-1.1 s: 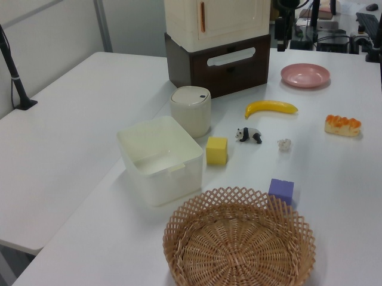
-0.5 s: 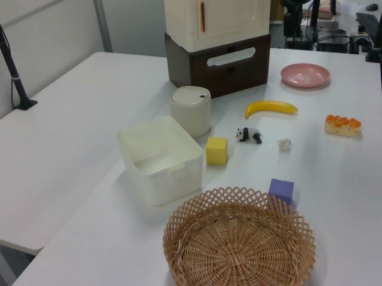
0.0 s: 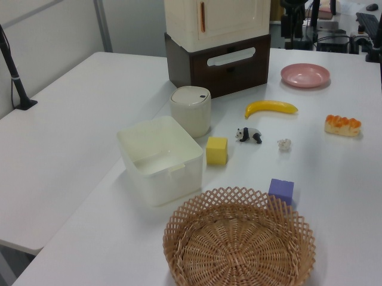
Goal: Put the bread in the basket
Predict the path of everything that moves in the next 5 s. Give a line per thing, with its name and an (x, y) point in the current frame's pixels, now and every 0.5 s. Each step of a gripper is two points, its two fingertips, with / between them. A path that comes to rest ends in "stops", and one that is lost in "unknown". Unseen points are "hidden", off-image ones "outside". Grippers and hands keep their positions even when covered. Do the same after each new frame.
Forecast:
bread with orange topping: (343, 126) (343, 126) (343, 126) (343, 126) (343, 126) (343, 126) (343, 126) (343, 125) (344, 120) (333, 90) (324, 64)
gripper: (299, 40)/(290, 51) (316, 43)/(308, 54) (346, 55)/(342, 67) (344, 84)/(343, 96) (345, 97)/(340, 109) (339, 107)/(334, 119) (339, 115)/(335, 129) (340, 124)/(339, 134) (340, 121)/(340, 128) (328, 91)/(327, 99) (321, 63)/(319, 70)

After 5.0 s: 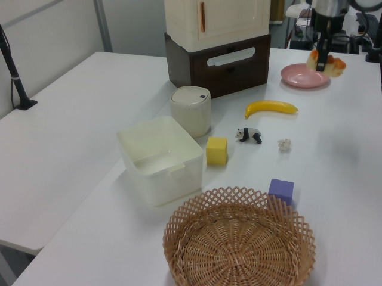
bread with orange topping: (326, 64) (297, 62) (273, 79) (264, 101) (269, 143) (267, 190) (252, 221) (246, 242) (245, 252) stops
gripper: (321, 64)/(320, 71) (292, 65)/(290, 71) (266, 82)/(265, 89) (257, 101)/(256, 110) (265, 142)/(264, 153) (258, 193)/(257, 207) (245, 224)/(242, 239) (247, 237)/(243, 256) (246, 224)/(238, 254) (258, 105)/(249, 125) (283, 47)/(277, 62)

